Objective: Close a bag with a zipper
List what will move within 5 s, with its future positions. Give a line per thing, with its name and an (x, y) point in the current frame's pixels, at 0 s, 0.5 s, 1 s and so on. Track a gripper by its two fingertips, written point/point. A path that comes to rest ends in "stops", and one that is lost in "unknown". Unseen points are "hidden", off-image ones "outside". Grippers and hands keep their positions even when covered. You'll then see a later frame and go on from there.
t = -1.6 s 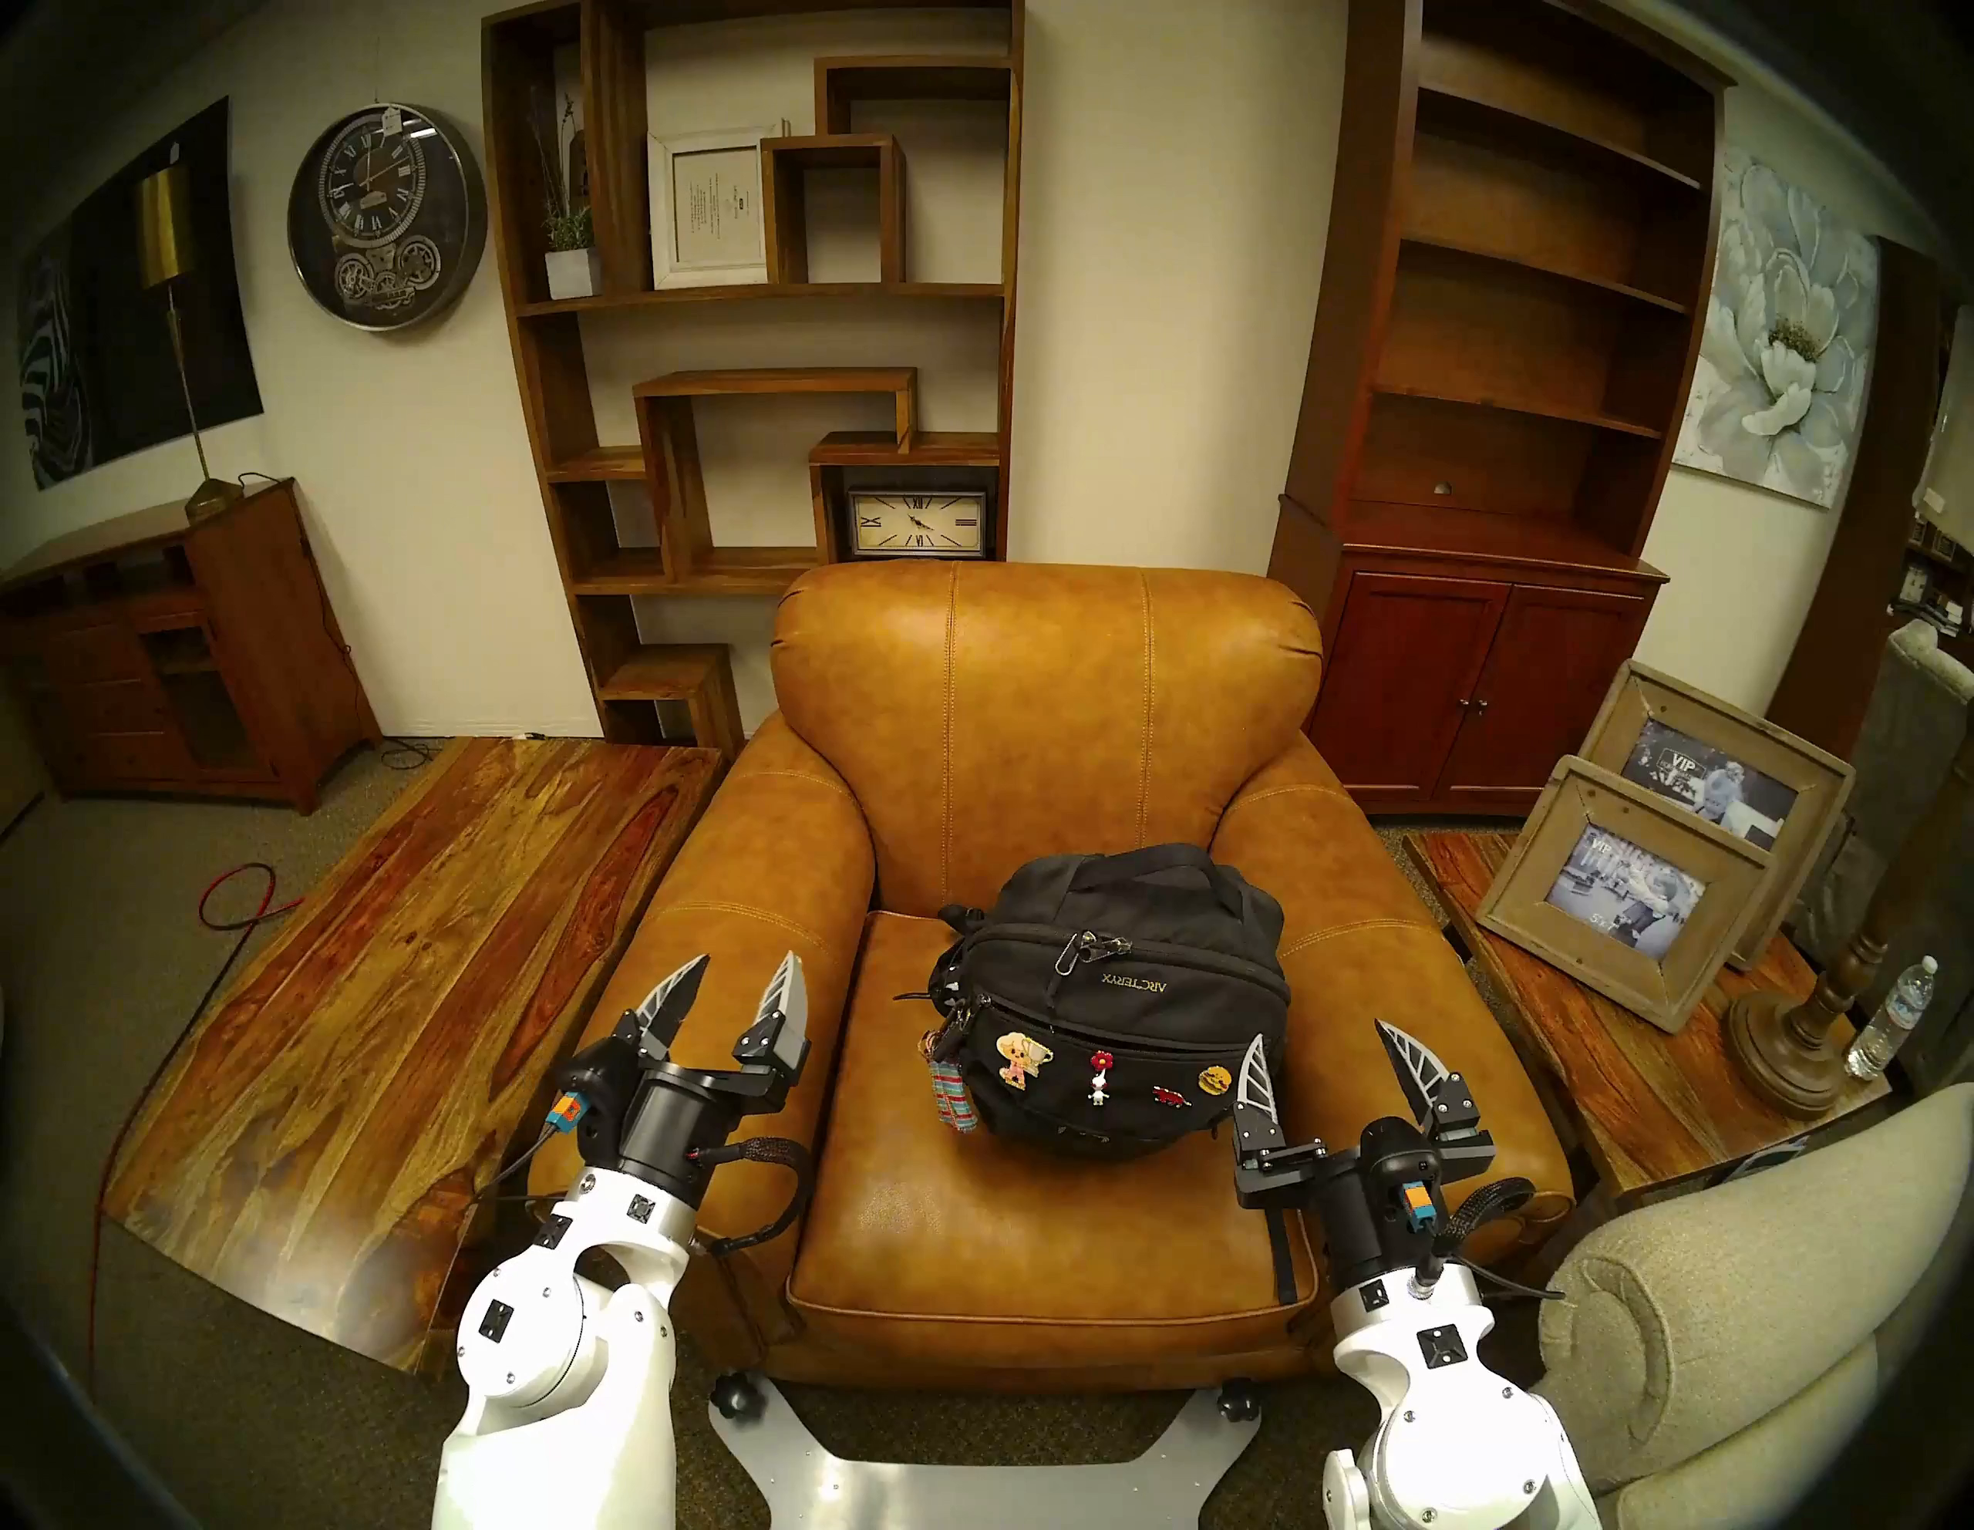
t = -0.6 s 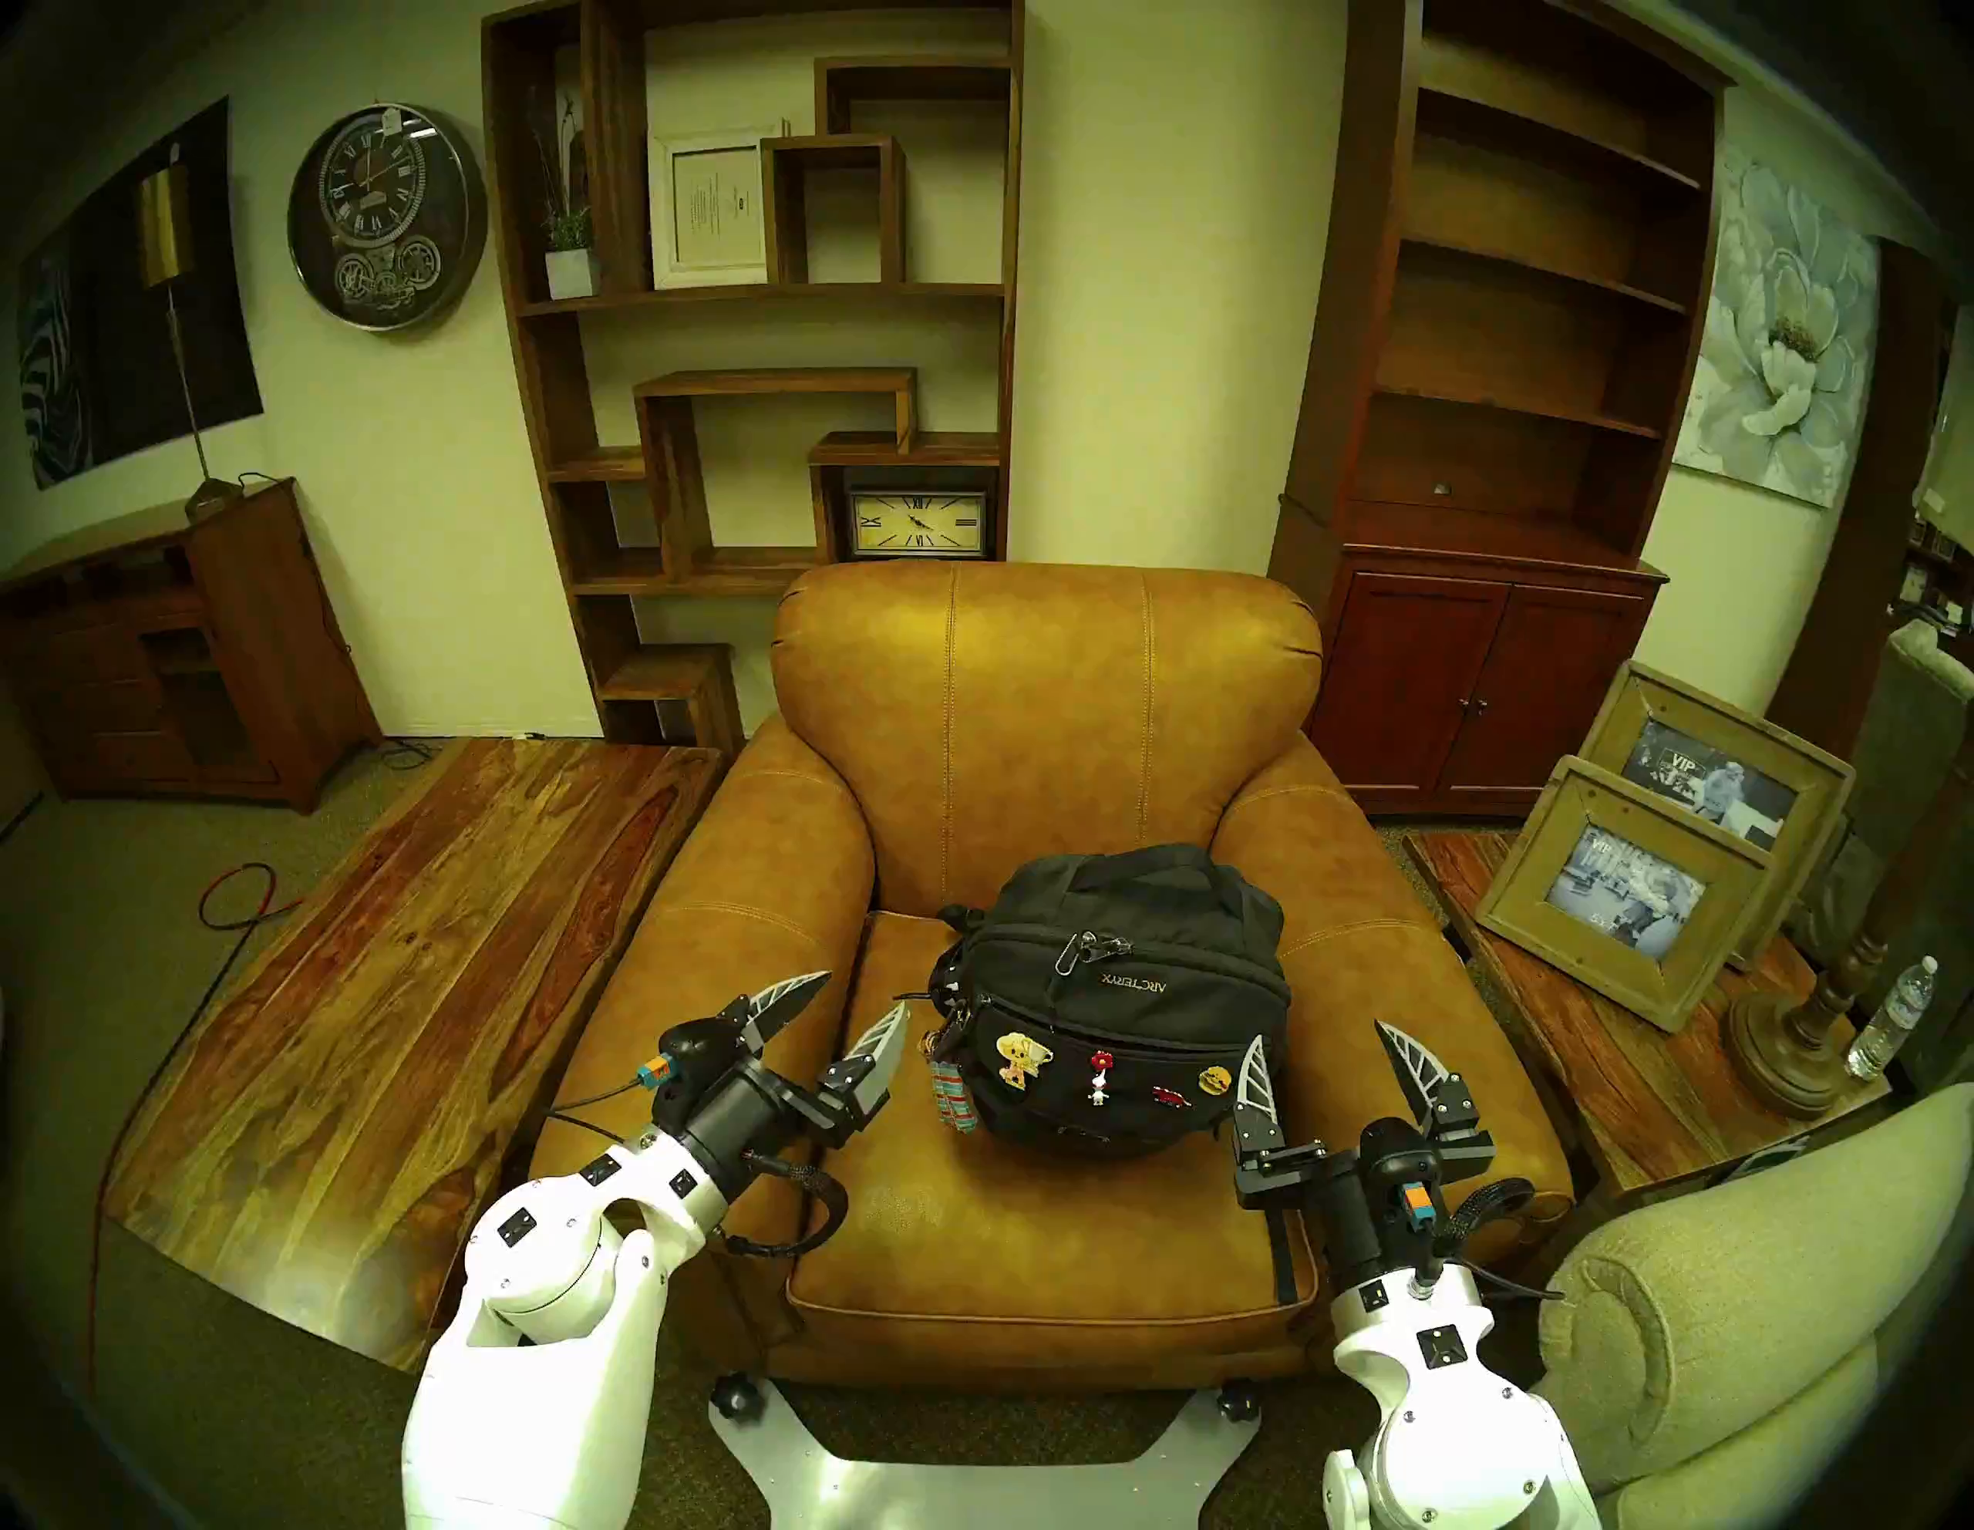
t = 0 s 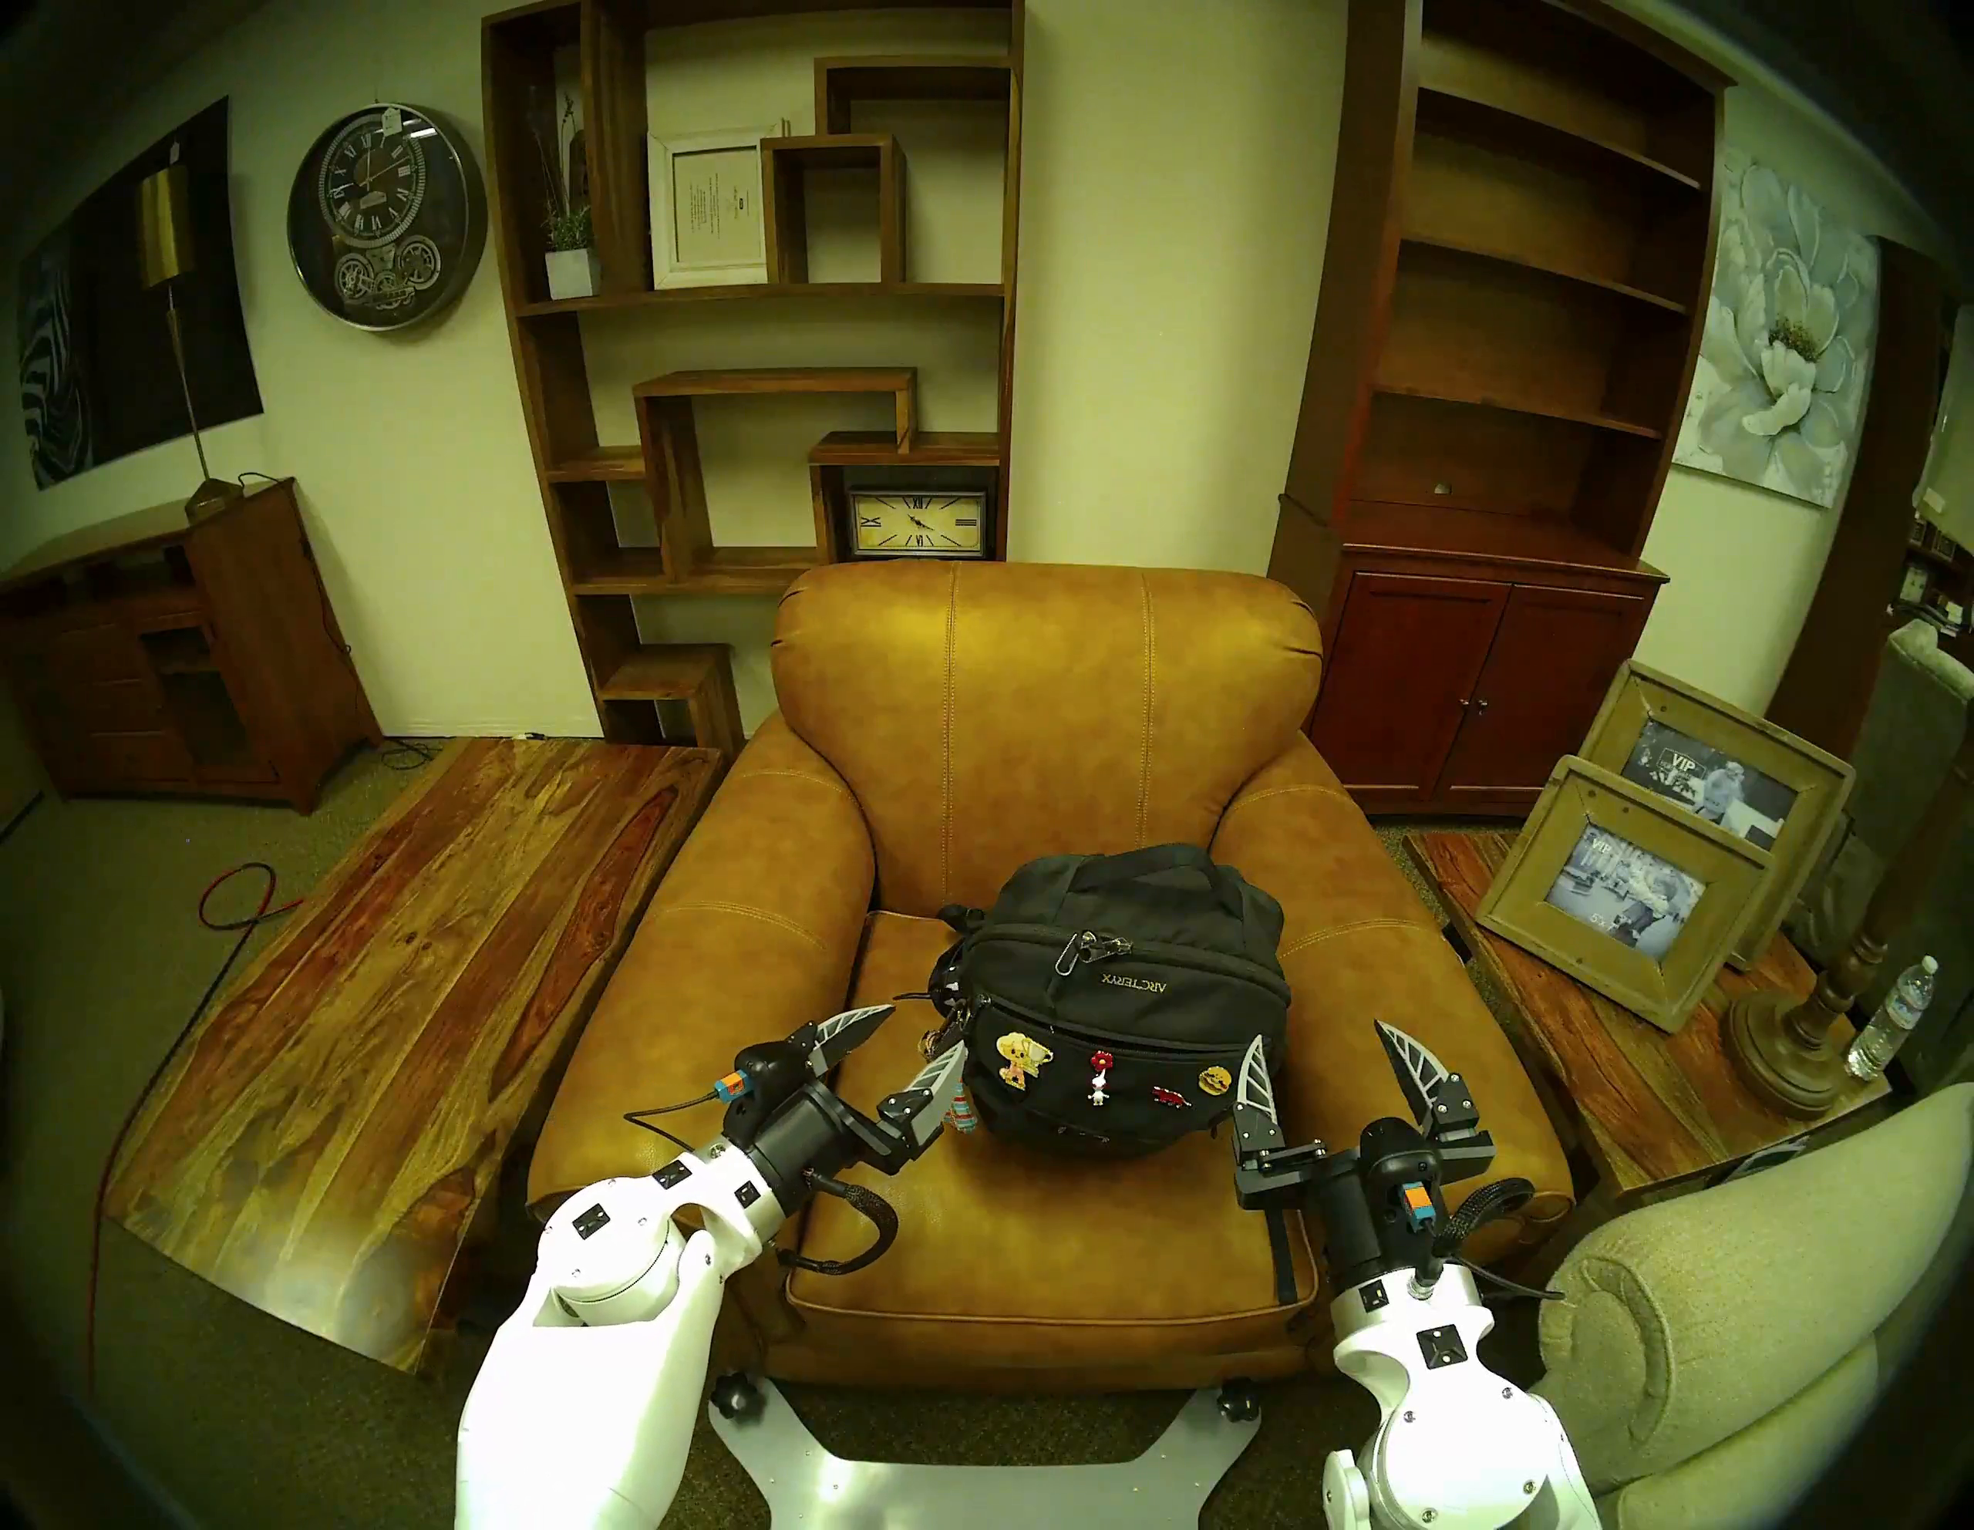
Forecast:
robot's left gripper: (892, 1006)/(960, 1039) (918, 998)/(986, 1033) (920, 986)/(987, 1022) (924, 995)/(983, 1027) (921, 1007)/(976, 1037) (938, 1003)/(991, 1033) (957, 1003)/(999, 1029) (960, 1002)/(986, 1017) (956, 1004)/(972, 1013) (963, 1010)/(966, 1011) (1000, 1013)/(1003, 1015)

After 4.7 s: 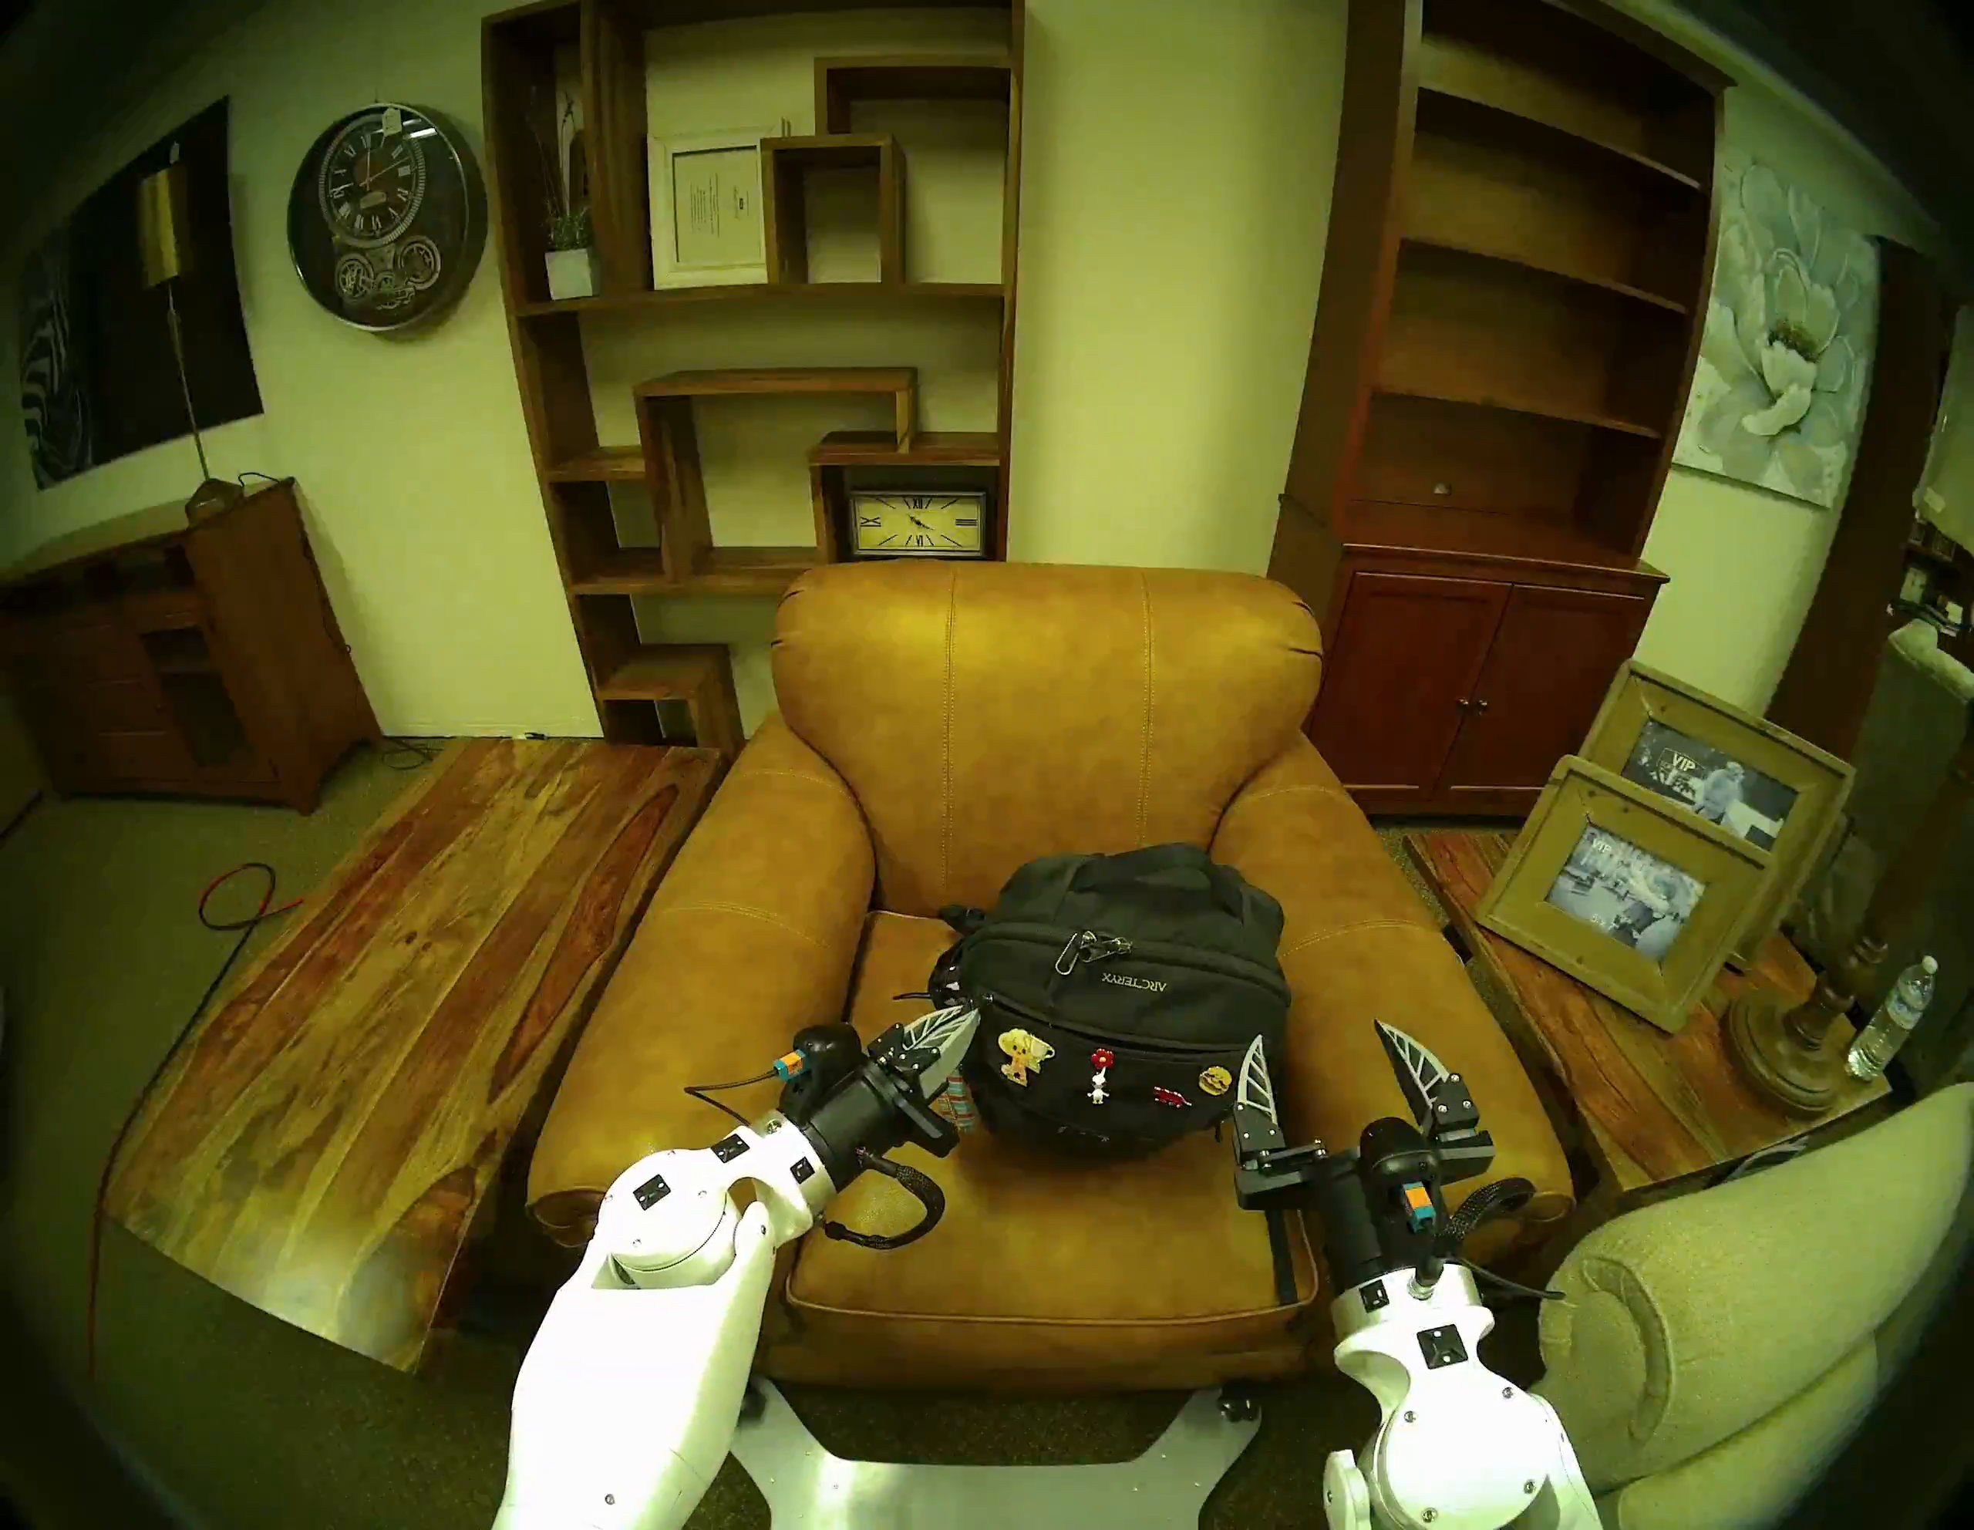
robot's left gripper: (971, 1007)/(974, 1008) (1014, 1017)/(1017, 1019) (1021, 1021)/(1024, 1023) (1009, 1035)/(1012, 1037) (1026, 1042)/(1029, 1044) (1052, 1049)/(1055, 1052) (1068, 1055)/(1071, 1058) (1074, 1059)/(1077, 1061) (1089, 1067)/(1092, 1069) (1114, 1086)/(1117, 1089) (1150, 1091)/(1152, 1094)

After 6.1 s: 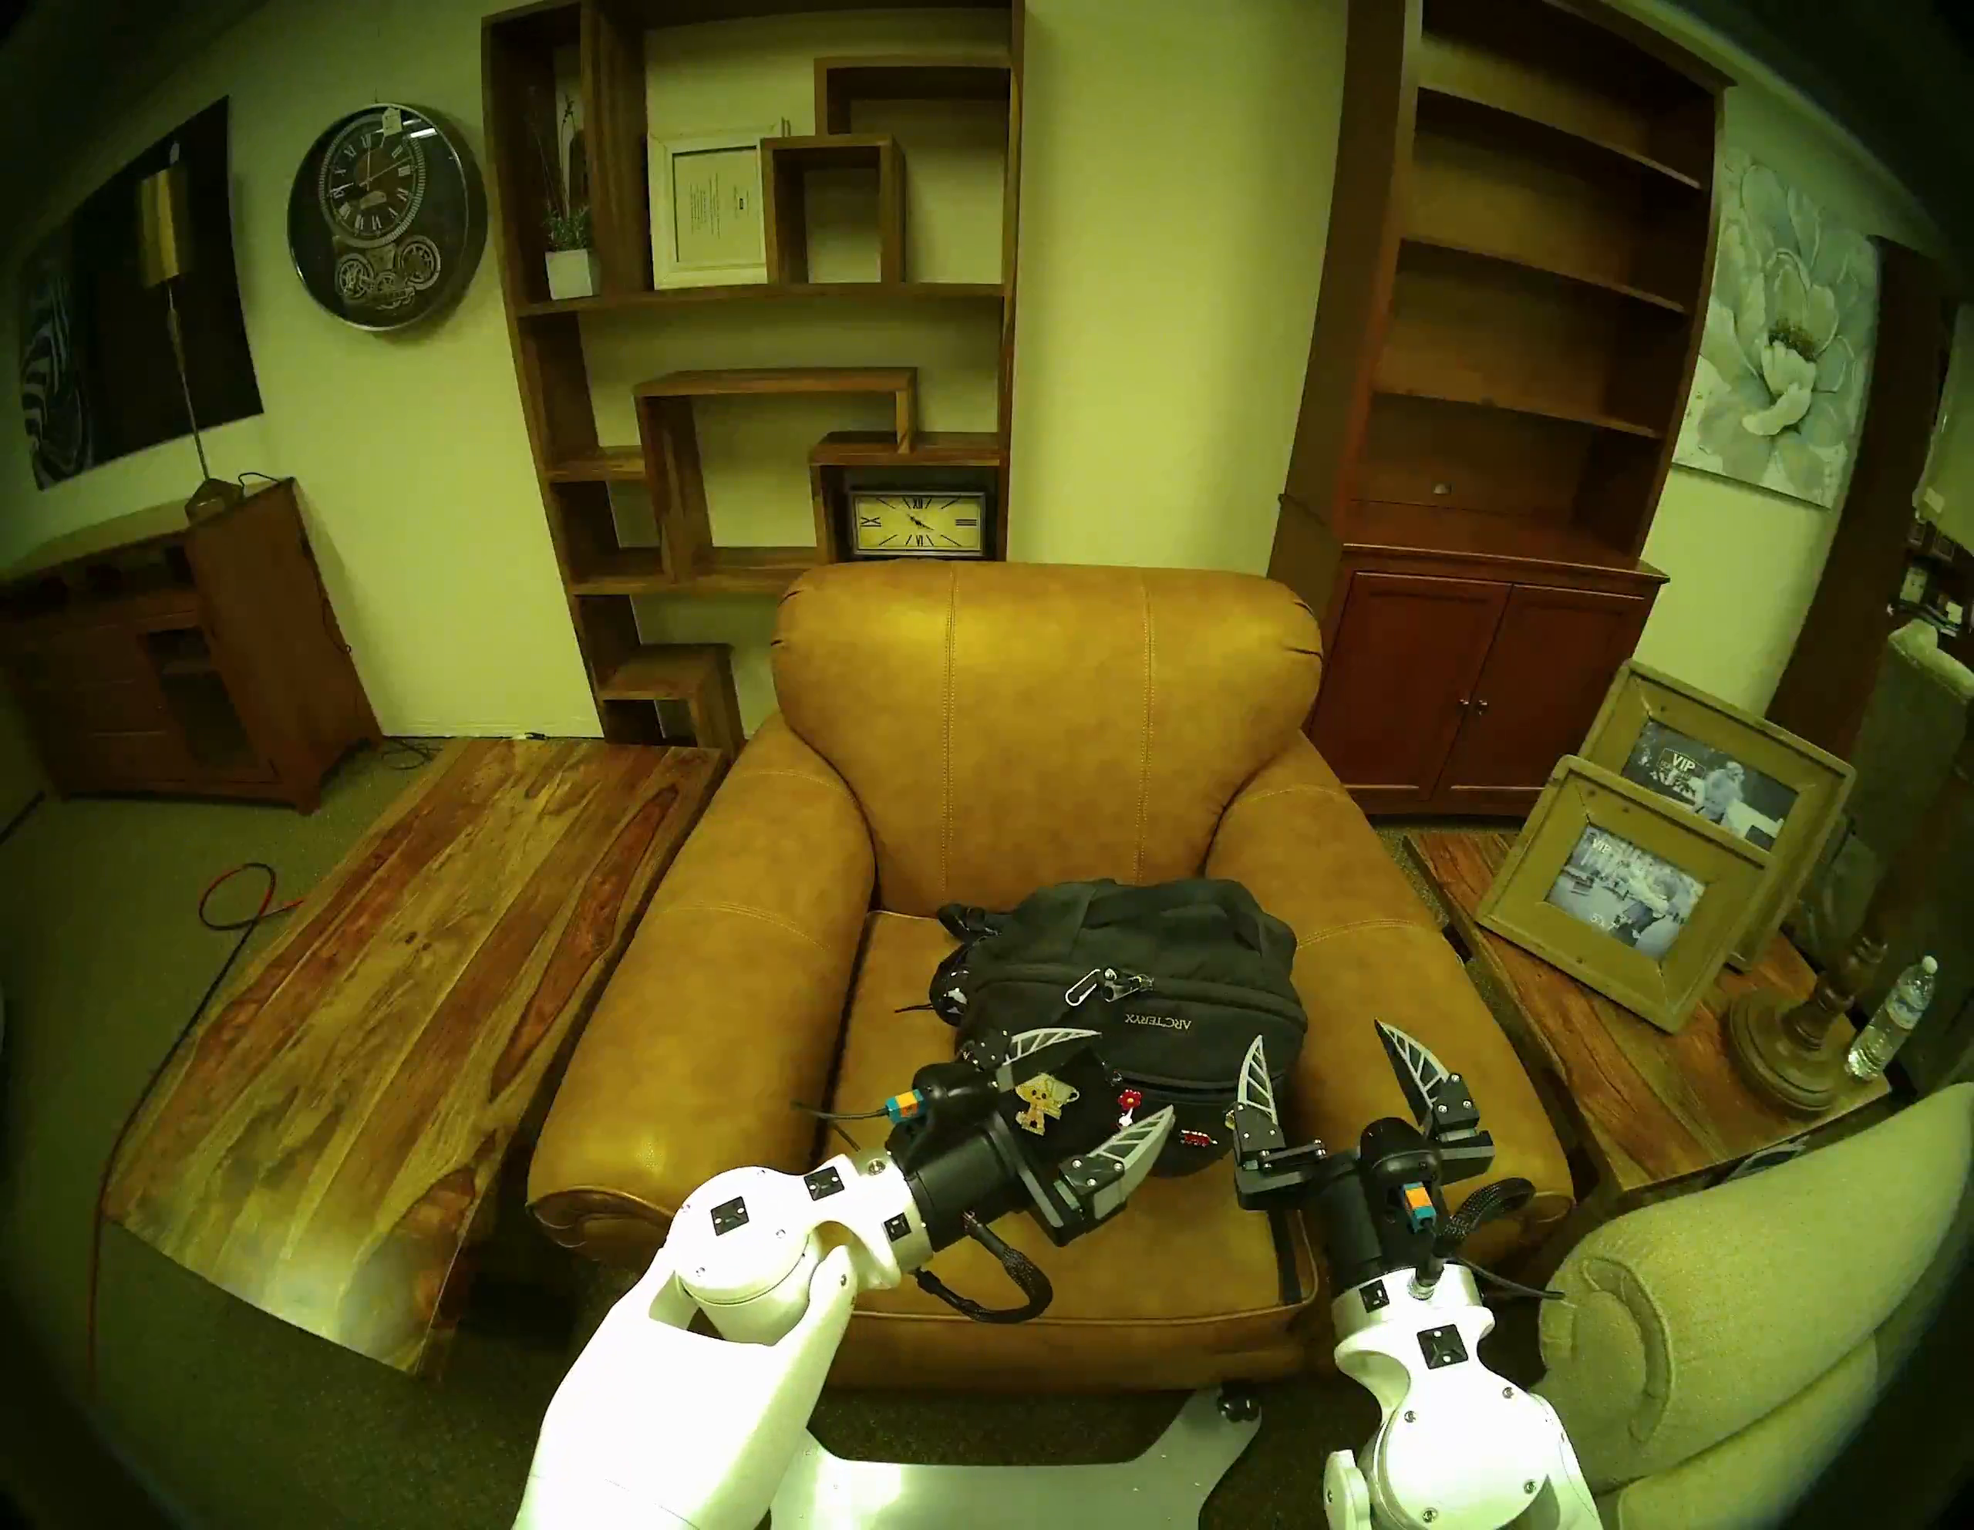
robot's left gripper: (1093, 1034)/(1162, 1102) (958, 985)/(1021, 1044) (802, 978)/(864, 1024) (787, 989)/(850, 1034) stops
robot's right gripper: (1371, 1025)/(1254, 1042) (1371, 1026)/(1254, 1042) (1316, 1018)/(1203, 1044) (1193, 1024)/(1091, 1069) (1148, 1028)/(1049, 1074) (1119, 1033)/(1046, 1066) (1116, 1032)/(1051, 1060) (1107, 1057)/(1077, 1072) (1127, 1078)/(1124, 1079) (1174, 1080)/(1170, 1081) (1221, 1085)/(1217, 1086)

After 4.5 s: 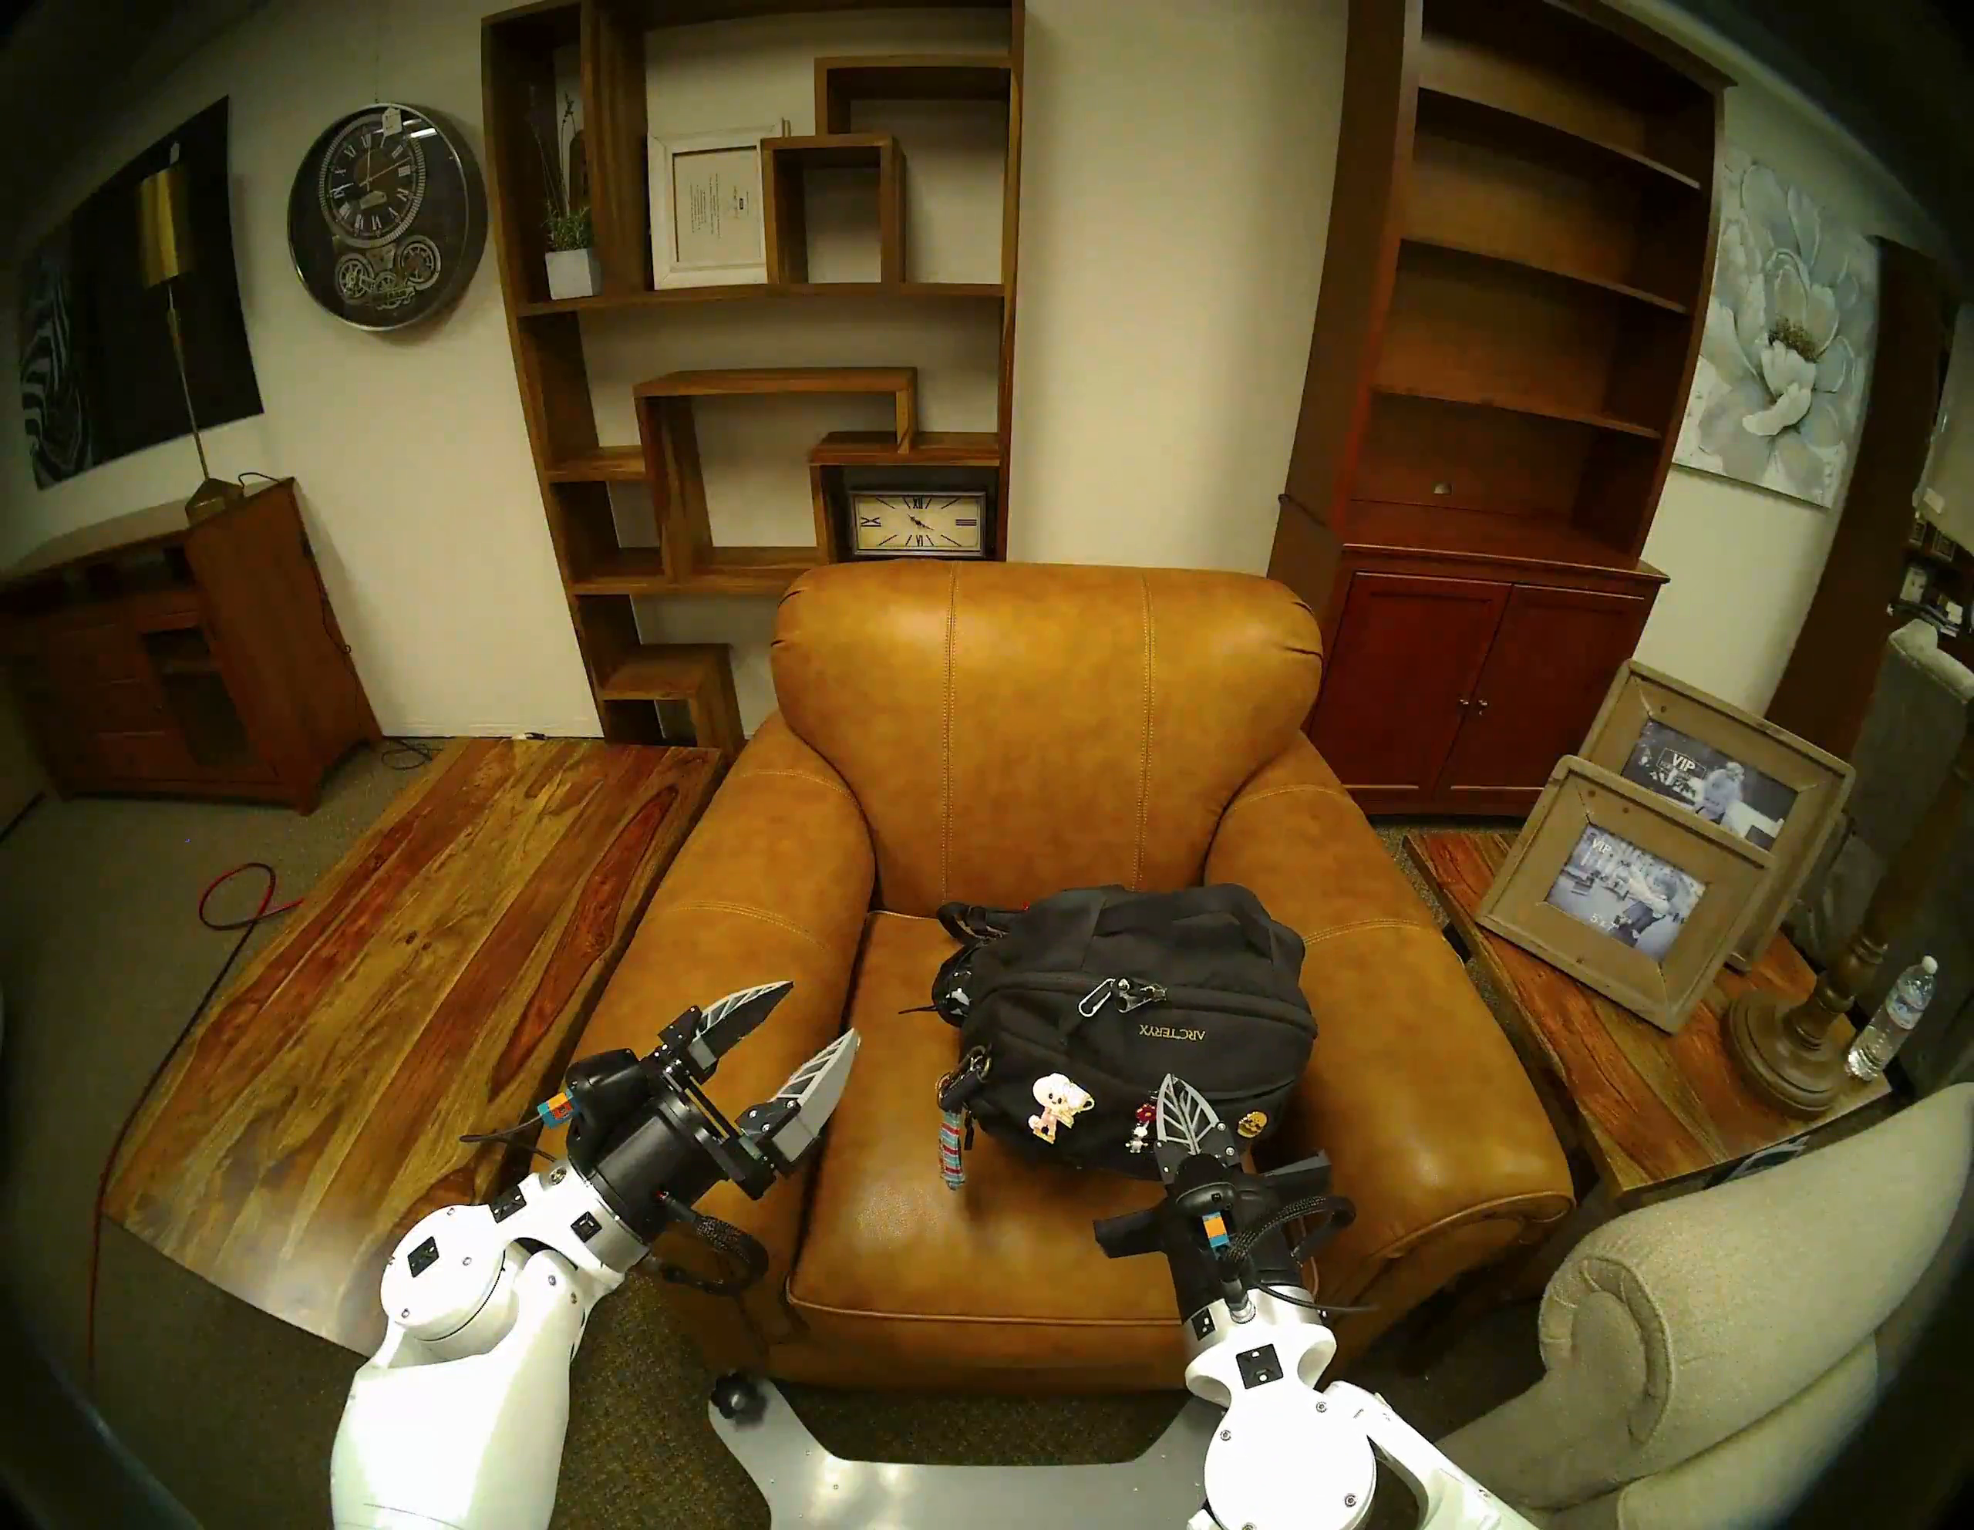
robot's left gripper: (785, 982)/(847, 1027) (785, 983)/(847, 1027) (859, 990)/(922, 1038) (979, 979)/(1044, 1035) (1009, 975)/(1067, 1042) (1041, 965)/(1087, 1028) (1056, 973)/(1069, 992) (1044, 958)/(1056, 974) (1038, 956)/(1048, 970) (1018, 955)/(1027, 966) (963, 913)/(1002, 960)
robot's right gripper: (1174, 1080)/(1170, 1081) (1221, 1085)/(1217, 1086) (1234, 1094)/(1230, 1094) (1243, 1097)/(1239, 1097) (1258, 1097)/(1254, 1099) (1263, 1097)/(1259, 1097) (1291, 1091)/(1287, 1092) (1336, 1080)/(1332, 1080) (1352, 1081)/(1348, 1081) (1365, 1067)/(1362, 1068) (1392, 1071)/(1283, 1082)

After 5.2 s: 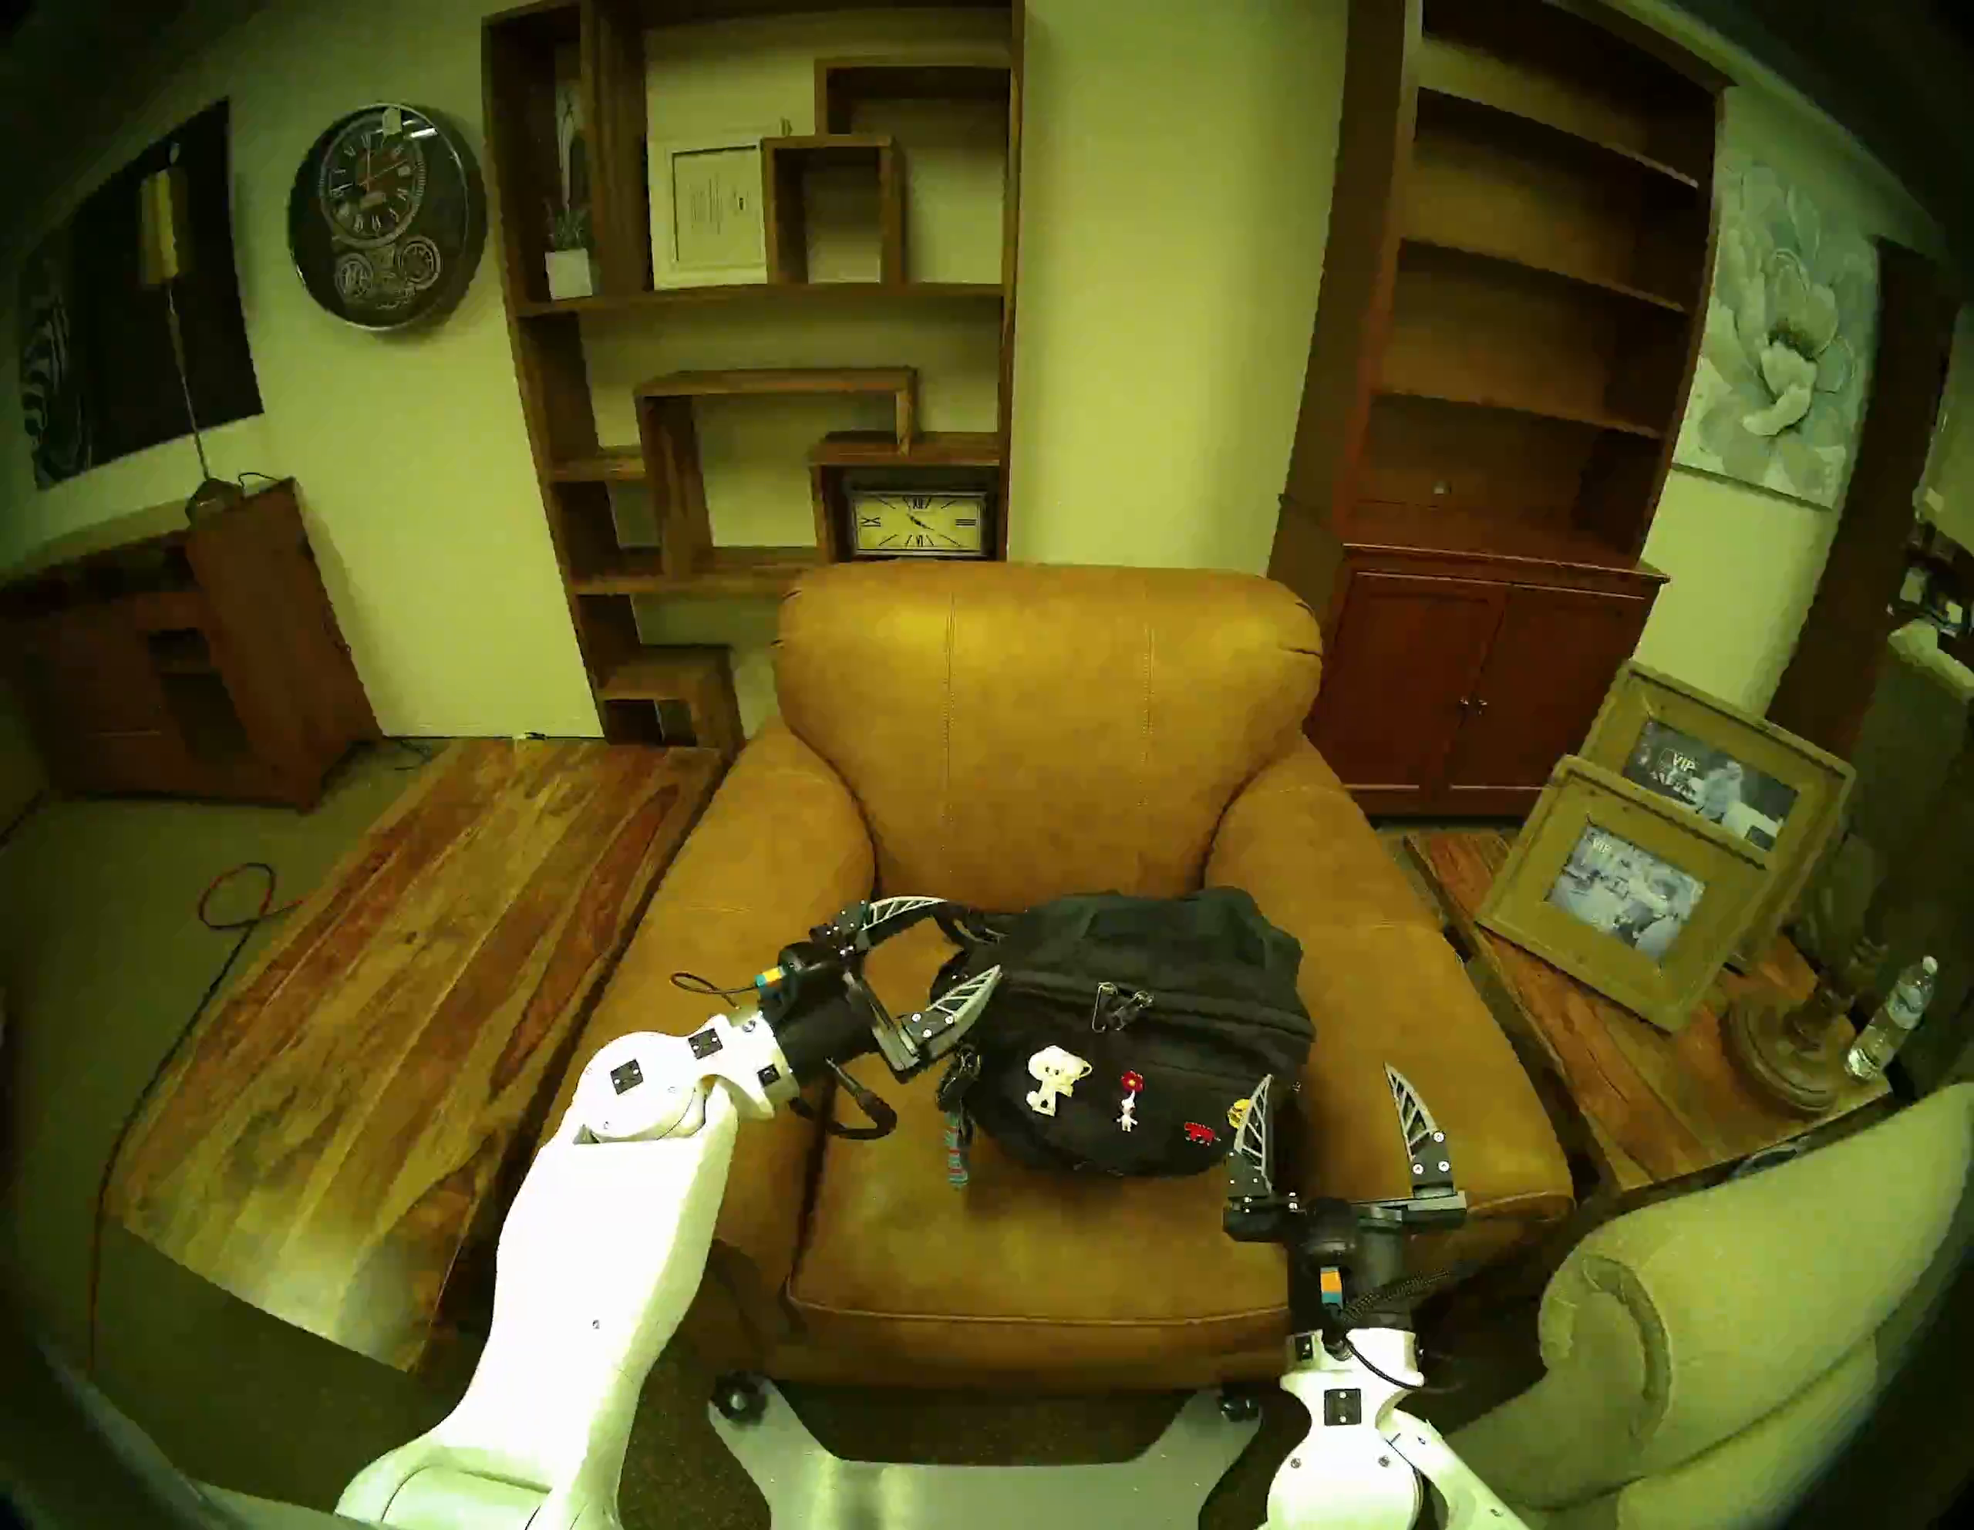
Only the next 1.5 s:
robot's left gripper: (937, 900)/(991, 962) (801, 890)/(861, 942) (760, 903)/(827, 942) (681, 884)/(758, 894)
robot's right gripper: (1378, 1066)/(1264, 1078) (1325, 1035)/(1199, 1060) (1328, 1017)/(1197, 1051) (1357, 1034)/(1229, 1067)

